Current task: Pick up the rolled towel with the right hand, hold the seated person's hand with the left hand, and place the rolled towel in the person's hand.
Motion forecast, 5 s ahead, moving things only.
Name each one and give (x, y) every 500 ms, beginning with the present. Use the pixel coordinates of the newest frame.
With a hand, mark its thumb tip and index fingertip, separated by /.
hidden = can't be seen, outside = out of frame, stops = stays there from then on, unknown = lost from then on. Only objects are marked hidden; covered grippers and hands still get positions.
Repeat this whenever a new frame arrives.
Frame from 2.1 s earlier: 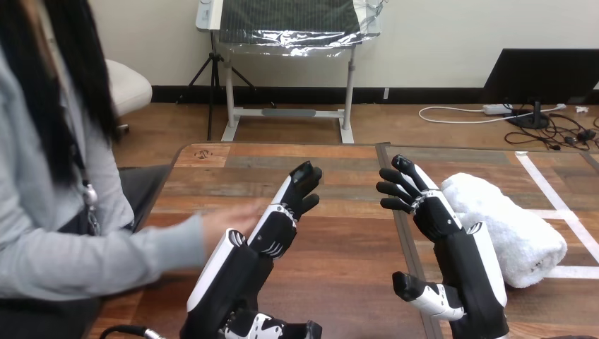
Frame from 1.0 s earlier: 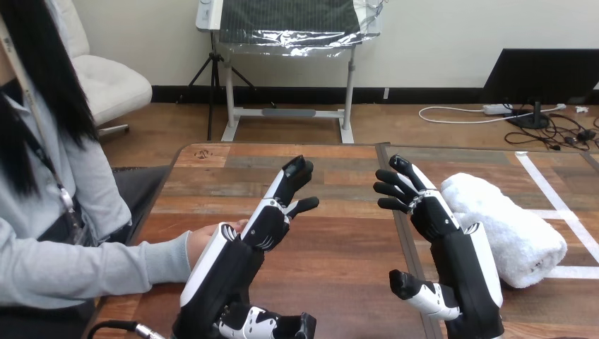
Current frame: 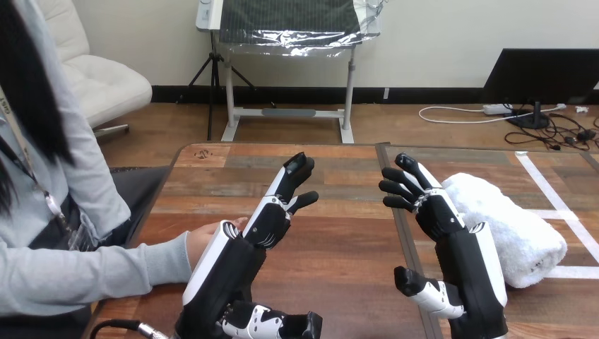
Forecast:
right robot hand: (399, 273)/(400, 157) (403, 254)/(411, 145) (408, 236)/(422, 133) (417, 214)/(440, 116) (442, 177)/(485, 85) (467, 152)/(521, 73) (480, 130)/(536, 67) (477, 119)/(534, 66) (469, 122)/(524, 79) (464, 135)/(516, 107) (464, 156)/(514, 134)

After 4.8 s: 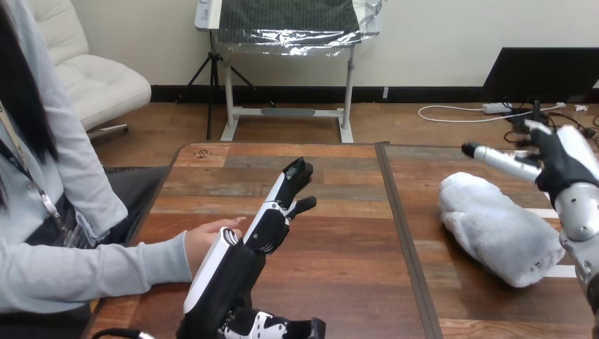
rolled white towel: (502, 229) (502, 229) (502, 229) (501, 229) (498, 230) (494, 231) (491, 231) (487, 231) (482, 231) (480, 229) (473, 227)
left robot hand: (320, 327)/(302, 159) (321, 328)/(301, 158) (320, 331)/(300, 161) (321, 334)/(301, 161) (322, 338)/(301, 160) (320, 338)/(301, 159) (319, 338)/(301, 159) (313, 338)/(300, 164) stops
right robot hand: (464, 147)/(515, 123) (463, 169)/(514, 152) (461, 192)/(513, 172) (458, 207)/(509, 185) (453, 220)/(505, 194) (447, 229)/(502, 199) (447, 236)/(499, 200) (452, 245)/(496, 199) (455, 251)/(492, 196) (453, 250)/(492, 196) (444, 246)/(488, 195)

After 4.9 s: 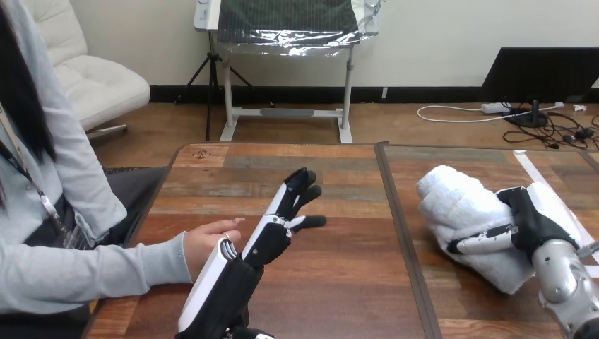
rolled white towel: (477, 228) (458, 224) (438, 219) (425, 216) (420, 214) (420, 210) (416, 208) (412, 207) stops
left robot hand: (311, 338)/(305, 169) (311, 338)/(305, 170) (313, 338)/(307, 174) (315, 338)/(309, 177) (316, 338)/(314, 180) (319, 338)/(318, 186) (320, 336)/(304, 186) (300, 326)/(276, 180) (267, 312)/(244, 172) (234, 299)/(212, 165) (221, 287)/(200, 159)
right robot hand: (448, 246)/(491, 196) (429, 243)/(474, 193) (408, 237)/(454, 189) (393, 233)/(441, 187) (388, 232)/(436, 185) (388, 228)/(436, 181) (384, 226)/(432, 179) (380, 226)/(428, 178) stops
person's hand: (244, 219)/(241, 234) (244, 223)/(241, 238) (245, 229)/(241, 243) (245, 233)/(241, 246) (245, 233)/(241, 246) (246, 232)/(241, 246) (246, 231)/(241, 245) (247, 232)/(242, 246) (247, 232)/(243, 246) stops

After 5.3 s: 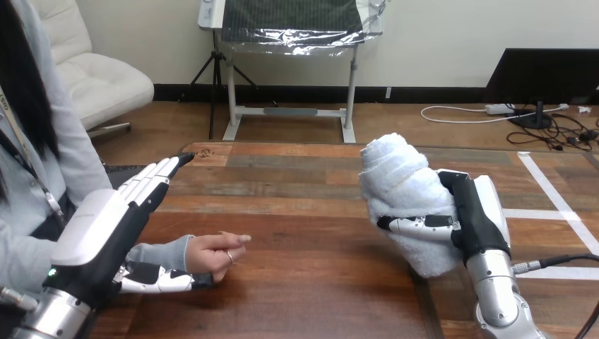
left robot hand: (213, 280)/(193, 155) (200, 281)/(190, 163) (187, 286)/(189, 179) (183, 293)/(192, 192) (180, 300)/(195, 204) (180, 299)/(198, 207) (189, 297)/(208, 212) (199, 294)/(219, 215) (205, 292)/(226, 219) (210, 291)/(229, 225) (212, 292)/(229, 230)
person's hand: (251, 238)/(245, 250) (257, 243)/(250, 255) (260, 247)/(253, 258) (261, 251)/(253, 261) (263, 254)/(254, 263) (264, 259)/(255, 267) (267, 261)/(257, 268) (269, 261)/(259, 269) stops

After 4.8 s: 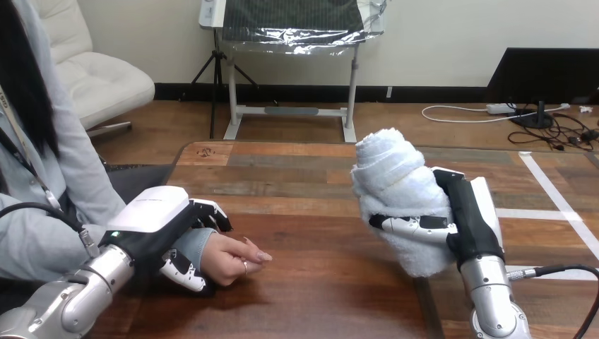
left robot hand: (212, 291)/(229, 228) (214, 293)/(229, 233) (214, 295)/(228, 237) (212, 296)/(225, 238) (212, 300)/(221, 241) (211, 301)/(220, 242) (210, 301)/(219, 243) (210, 301)/(220, 243) (212, 301)/(222, 243) (214, 295)/(226, 239) (214, 289)/(225, 233)

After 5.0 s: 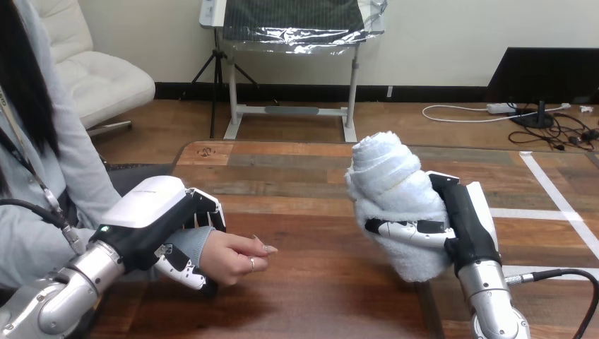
rolled white towel: (400, 207) (401, 206) (401, 206) (393, 209) (375, 213) (368, 215) (366, 216) (365, 217) (362, 218) (360, 218) (357, 219)
right robot hand: (366, 226)/(418, 177) (367, 225)/(420, 177) (367, 225)/(420, 176) (359, 228)/(412, 178) (342, 232)/(393, 181) (335, 235)/(385, 183) (334, 236)/(383, 183) (332, 237)/(381, 184) (330, 238)/(379, 184) (328, 239)/(376, 185) (325, 240)/(373, 185)

